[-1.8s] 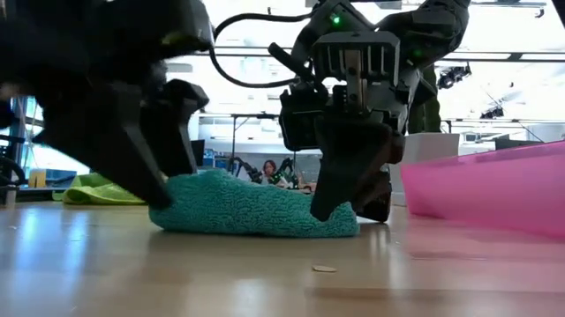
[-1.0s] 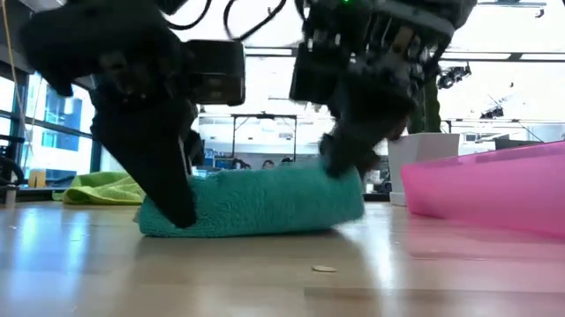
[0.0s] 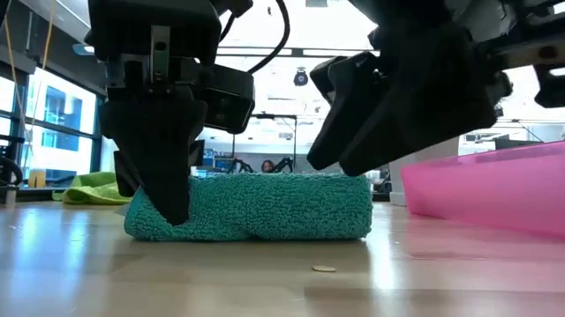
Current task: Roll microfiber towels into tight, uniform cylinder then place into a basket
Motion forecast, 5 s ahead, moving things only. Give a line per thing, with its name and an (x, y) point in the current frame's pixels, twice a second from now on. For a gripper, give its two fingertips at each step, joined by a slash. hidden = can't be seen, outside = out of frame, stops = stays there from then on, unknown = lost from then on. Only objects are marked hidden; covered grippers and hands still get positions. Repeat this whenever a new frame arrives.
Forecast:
teal microfiber towel: (249, 207) (246, 209) (243, 210) (245, 211) (251, 202) (264, 199) (272, 198) (272, 203) (271, 206) (266, 204) (259, 207)
robot's left gripper: (171, 223)/(172, 221) (177, 223)/(177, 221) (181, 222)/(181, 221) (181, 198)/(181, 181) (173, 178)/(167, 165) (195, 136)/(182, 129) (239, 100)/(229, 92) (246, 162)/(231, 157) (211, 217)/(205, 212) (198, 221)/(198, 217) (202, 212)/(202, 210)
robot's right gripper: (342, 164)/(313, 161) (345, 214)/(304, 193) (313, 240)/(293, 213) (318, 248)/(313, 241) (322, 253)/(322, 253) (332, 226)/(332, 226) (333, 224)/(333, 225) (332, 223)/(332, 224) (329, 215)/(328, 222) (350, 147)/(332, 156) (343, 155)/(324, 148)

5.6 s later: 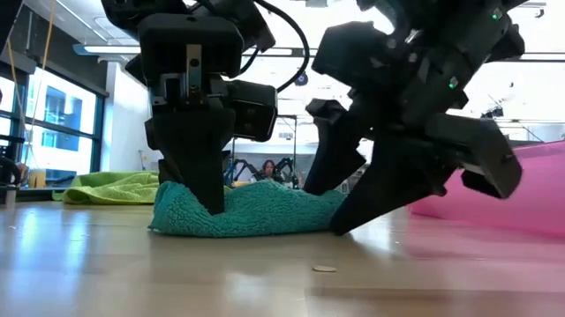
teal microfiber towel: (251, 210) (246, 203) (245, 198) (265, 196) (281, 194) (281, 197) (282, 199) (283, 203) (284, 210) (283, 204) (326, 169)
robot's left gripper: (210, 199)/(210, 196) (207, 176)/(207, 162) (175, 161)/(170, 150) (198, 125)/(191, 122) (254, 84)/(252, 74) (248, 177)/(249, 180) (238, 215)/(243, 219) (241, 214)/(249, 217) (240, 216)/(250, 215) (242, 202)/(249, 199) (231, 108)/(229, 87)
robot's right gripper: (326, 231)/(302, 207) (325, 235)/(317, 230) (331, 236)/(331, 236) (349, 214)/(349, 215) (346, 213)/(346, 214) (341, 208)/(340, 216) (344, 155)/(337, 166) (322, 124)/(295, 129) (300, 214)/(279, 203) (294, 229)/(285, 219) (310, 192)/(309, 191)

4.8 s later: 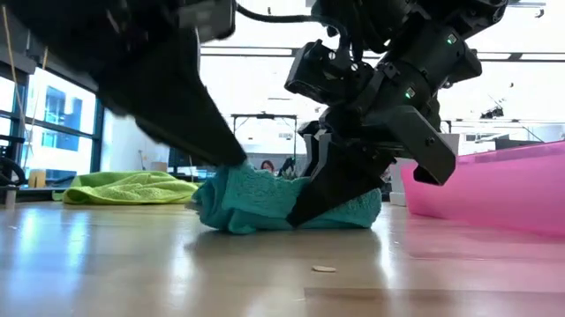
teal microfiber towel: (285, 201) (388, 121) (493, 139) (522, 186) (524, 199) stops
green microfiber towel: (137, 188) (137, 188) (137, 188) (137, 188) (137, 188) (137, 188) (137, 188) (142, 190) (174, 196) (201, 206) (206, 210)
robot's left gripper: (245, 145)/(247, 132) (223, 74)/(219, 49) (219, 82)/(217, 63) (231, 91)/(235, 76) (240, 99)/(246, 88) (248, 112)/(256, 108) (209, 150)/(218, 158) (147, 175)/(161, 182) (184, 192)/(197, 195) (214, 188)/(225, 184) (243, 138)/(232, 124)
robot's right gripper: (296, 226)/(295, 225) (368, 124)/(367, 124) (501, 109)/(500, 109) (517, 199)/(517, 199) (520, 213)/(508, 208) outside/(530, 165) (449, 95)/(443, 99) (427, 95)/(427, 98) (414, 101)/(417, 102) (368, 82)/(376, 87) (332, 135)/(335, 134)

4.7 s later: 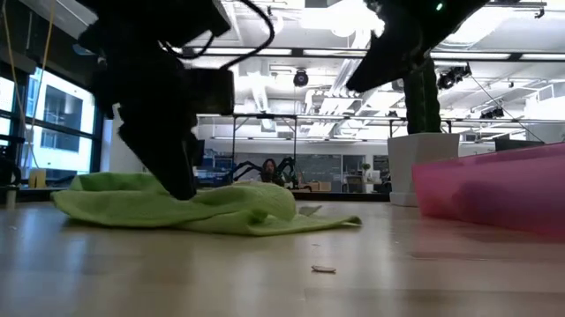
green microfiber towel: (203, 210) (207, 210) (207, 210) (213, 205) (242, 181) (266, 156) (298, 135) (342, 119) (350, 119) (350, 122) (355, 122)
robot's left gripper: (198, 191)/(195, 182) (278, 102)/(269, 84) (260, 82)/(251, 53) (246, 46)/(234, 8) (258, 36)/(249, 4) outside outside (295, 16)/(311, 12) (276, 65)/(294, 63) (278, 113)/(297, 113) (300, 72)/(320, 63)
robot's right gripper: (347, 89)/(355, 91) (345, 151)/(336, 153) (365, 233)/(340, 220) (352, 228)/(350, 227) (348, 124)/(348, 124) (311, 11)/(311, 11) (337, 11)/(337, 11) outside outside outside outside

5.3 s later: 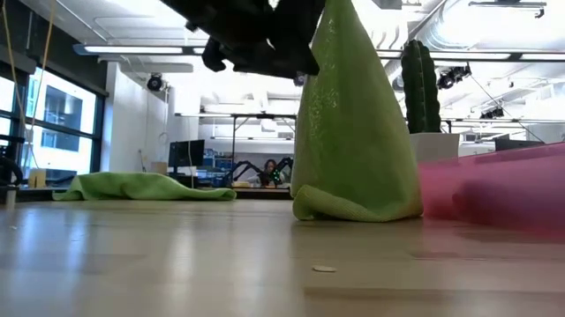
green microfiber towel: (356, 122) (352, 124) (349, 126) (313, 125) (223, 122) (245, 112) (236, 147) (240, 155) (249, 124) (248, 124) (259, 122)
robot's left gripper: (301, 58)/(322, 53) (281, 119)/(299, 120) (288, 143)/(290, 143) (238, 43)/(238, 43) (185, 19)/(185, 19) (192, 26)/(192, 26) (162, 106)/(162, 106) (141, 116)/(141, 116) (198, 34)/(198, 34) (203, 35)/(203, 35) (201, 46)/(201, 46)
robot's right gripper: outside outside outside outside (288, 20)/(288, 20) (317, 21)/(317, 21) (339, 93)/(339, 93) (367, 94)/(367, 94) (317, 34)/(317, 34) (317, 33)/(317, 33) (336, 55)/(336, 55)

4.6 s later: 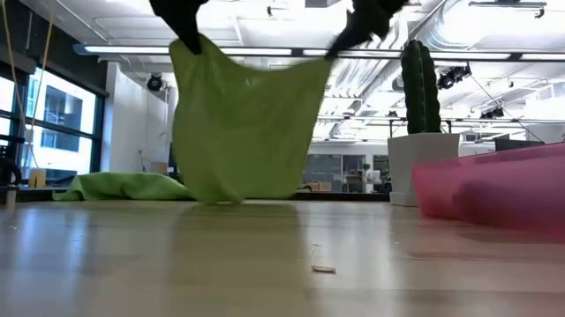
green microfiber towel: (247, 126) (262, 122) (264, 117) (258, 114) (253, 131) (230, 156) (199, 163) (181, 179) (186, 193) (190, 203) (186, 203)
robot's left gripper: (200, 42)/(200, 42) (209, 32)/(209, 32) (220, 32)/(220, 32) (213, 36)/(213, 36) (201, 66)/(201, 66) (135, 93)/(135, 93) (4, 64)/(4, 64) (104, 124)/(104, 124) (136, 162)/(136, 162) (137, 179)/(137, 179) (132, 180)/(132, 180)
robot's right gripper: (325, 56)/(325, 56) (334, 39)/(334, 39) (313, 4)/(313, 4) (324, 40)/(324, 40) (331, 72)/(331, 72) (363, 114)/(363, 114) (390, 143)/(390, 143) (330, 158)/(330, 158) (318, 173)/(318, 173) (318, 182)/(318, 182) (309, 178)/(309, 178)

